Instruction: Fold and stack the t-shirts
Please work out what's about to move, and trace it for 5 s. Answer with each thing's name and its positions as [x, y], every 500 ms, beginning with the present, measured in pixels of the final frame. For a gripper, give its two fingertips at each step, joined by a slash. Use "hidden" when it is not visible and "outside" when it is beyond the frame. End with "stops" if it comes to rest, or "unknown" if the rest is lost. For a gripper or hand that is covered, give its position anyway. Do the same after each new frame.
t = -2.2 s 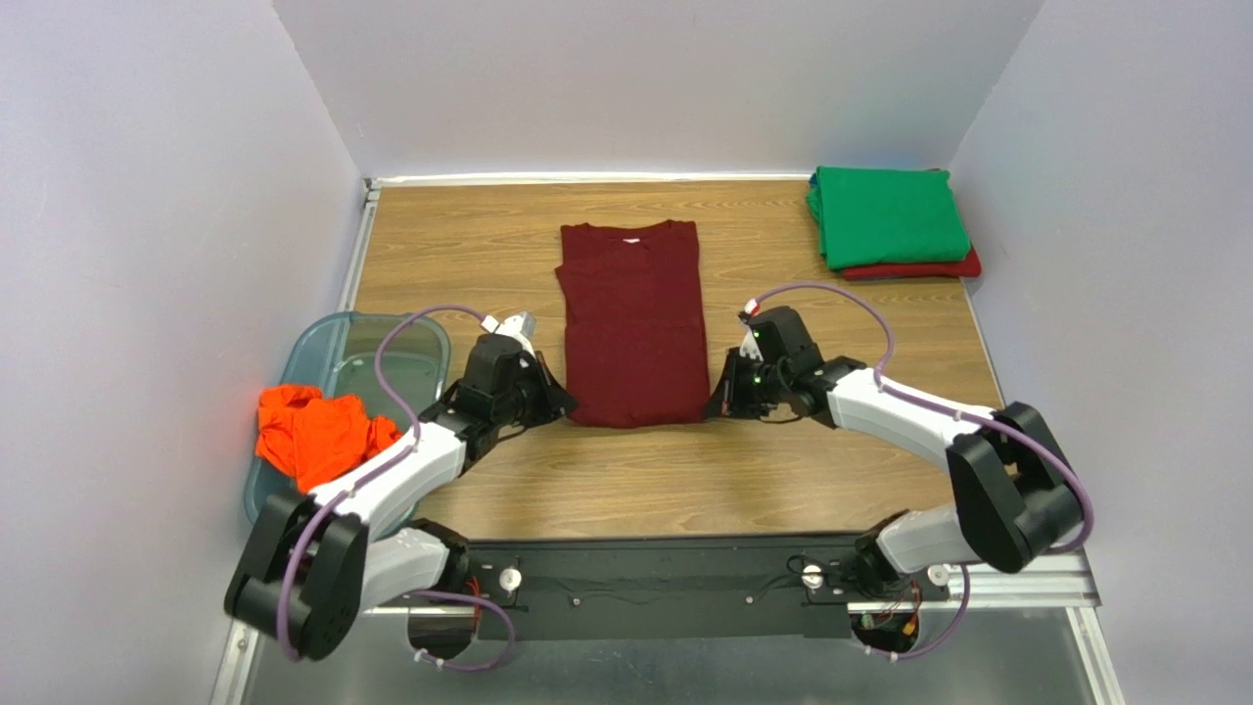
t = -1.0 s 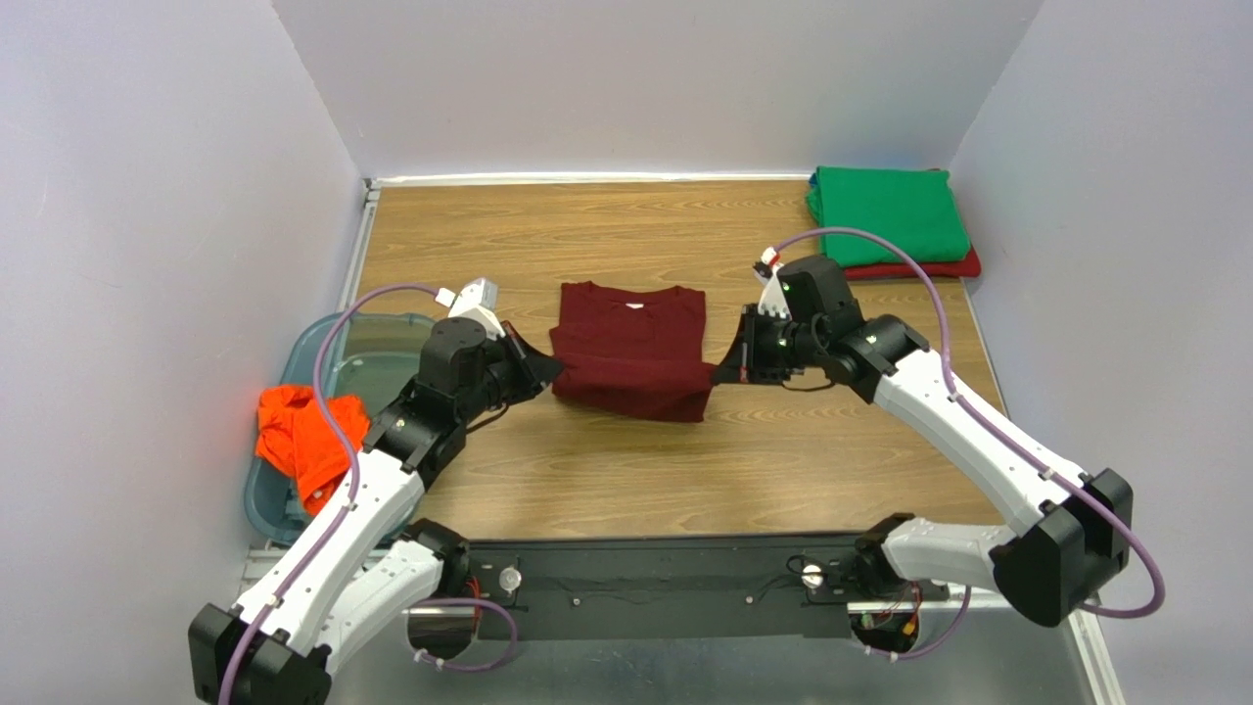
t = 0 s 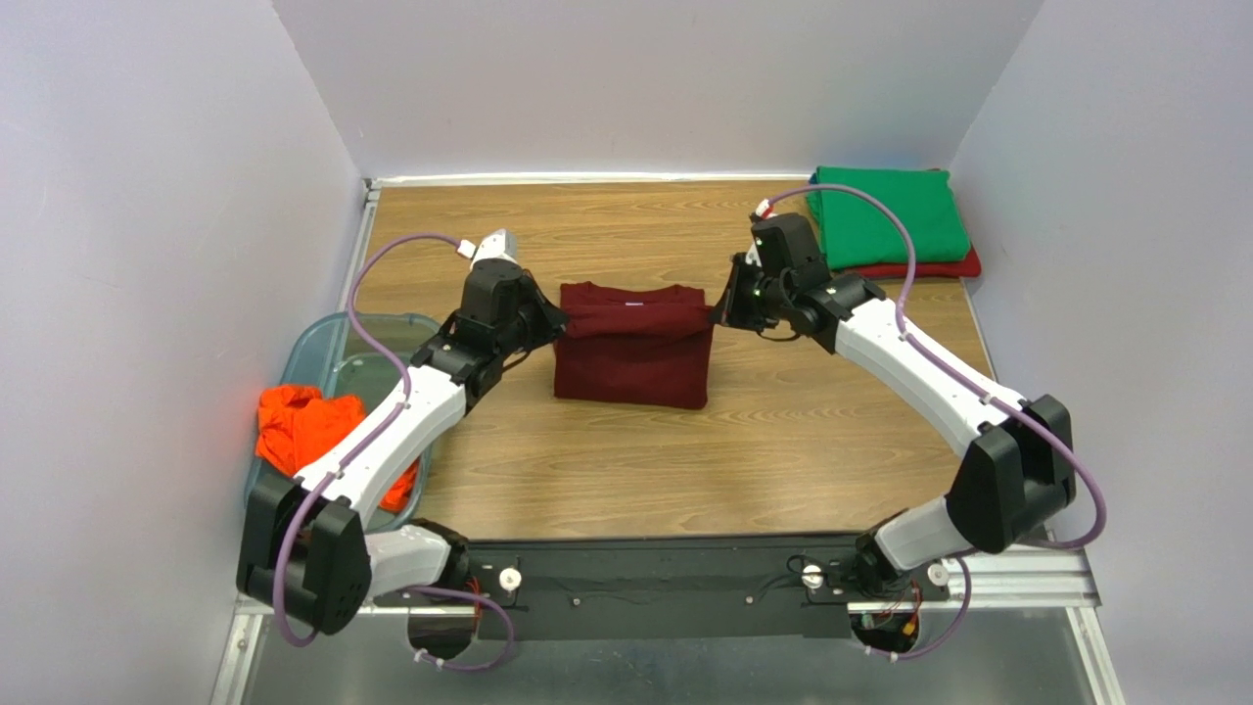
left gripper: [570, 317]/[566, 325] [574, 304]/[570, 309] [575, 295]/[571, 301] [577, 289]/[572, 295] [592, 277]/[570, 294] [615, 276]/[577, 296] [616, 281]/[580, 298] [589, 272]/[565, 292] [539, 235]/[533, 272] [493, 303]/[490, 352] [490, 313]/[490, 363]
right gripper: [713, 311]/[715, 317] [713, 296]/[715, 302] [706, 291]/[708, 297] [695, 284]/[702, 289] [682, 284]/[716, 297] [660, 293]/[702, 305] [654, 289]/[695, 302] [673, 282]/[713, 296] [720, 259]/[763, 280] [702, 318]/[744, 331] [676, 338]/[714, 349]

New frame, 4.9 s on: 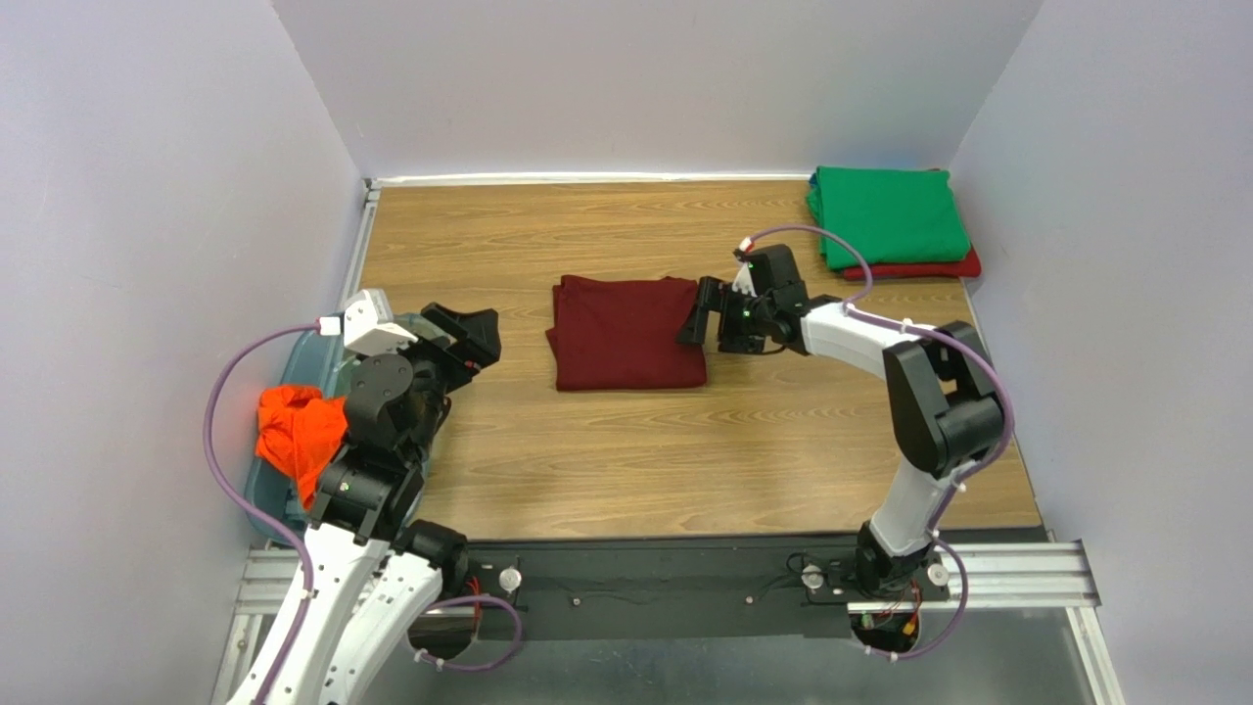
maroon t-shirt: [626, 335] [626, 335] [628, 334] [638, 331] [681, 292] [736, 259] [785, 231] [824, 210] [844, 201] [863, 204] [877, 209]
left gripper: [493, 309]/[491, 358] [478, 327]/[482, 384] [473, 326]/[469, 378] [480, 331]/[417, 337] stops
right gripper: [679, 339]/[718, 351] [664, 335]/[697, 343] [677, 341]/[690, 343] [687, 333]/[695, 337] [705, 263]/[711, 267] [745, 219]/[750, 223] [777, 190]/[783, 194] [807, 166]/[813, 170] [829, 152]/[835, 156] [862, 153]/[868, 157] [886, 164]/[894, 166]

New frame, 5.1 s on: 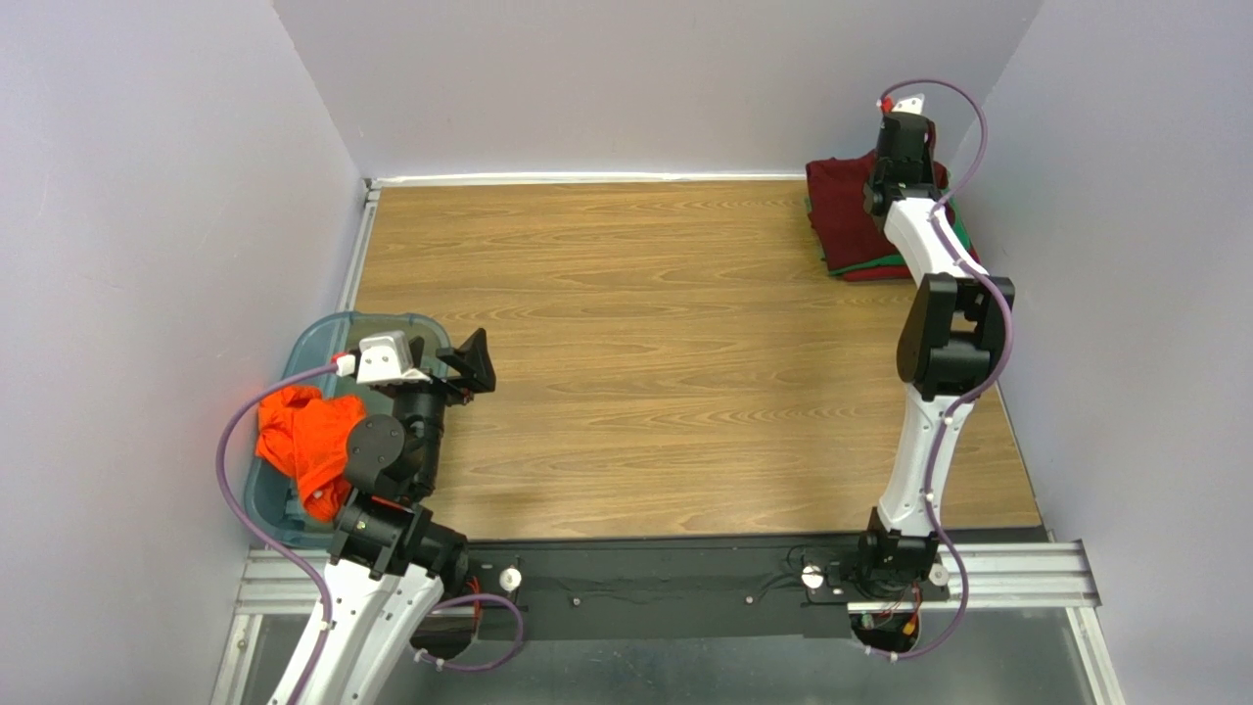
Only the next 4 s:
right gripper: [891, 166]/[899, 168] [906, 172]/[920, 174] [891, 153]/[973, 145] [906, 110]/[1008, 127] [894, 155]/[975, 178] [899, 219]/[942, 241] [922, 169]/[953, 192] [875, 262]/[913, 287] [838, 332]/[878, 367]

